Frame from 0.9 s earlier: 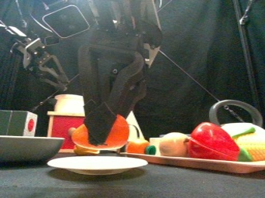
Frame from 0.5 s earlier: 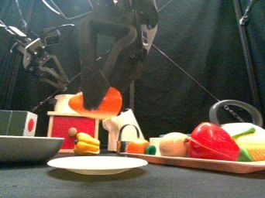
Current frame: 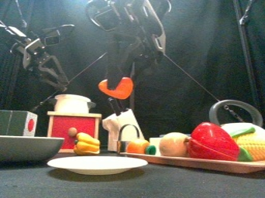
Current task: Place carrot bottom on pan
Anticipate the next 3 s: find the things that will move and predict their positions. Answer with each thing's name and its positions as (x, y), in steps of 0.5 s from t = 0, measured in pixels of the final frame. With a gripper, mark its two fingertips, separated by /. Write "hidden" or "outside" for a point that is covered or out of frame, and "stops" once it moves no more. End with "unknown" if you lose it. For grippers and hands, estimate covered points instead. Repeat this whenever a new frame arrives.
orange toy carrot piece: (117, 88) (160, 90) (188, 94) (221, 111) hidden hidden hidden
robot's right gripper: (114, 77)/(126, 88) (152, 82)/(166, 89) (180, 88)/(194, 94) (211, 104)/(227, 109) (227, 121)/(245, 125) (227, 128)/(248, 132) (227, 130)/(250, 133)

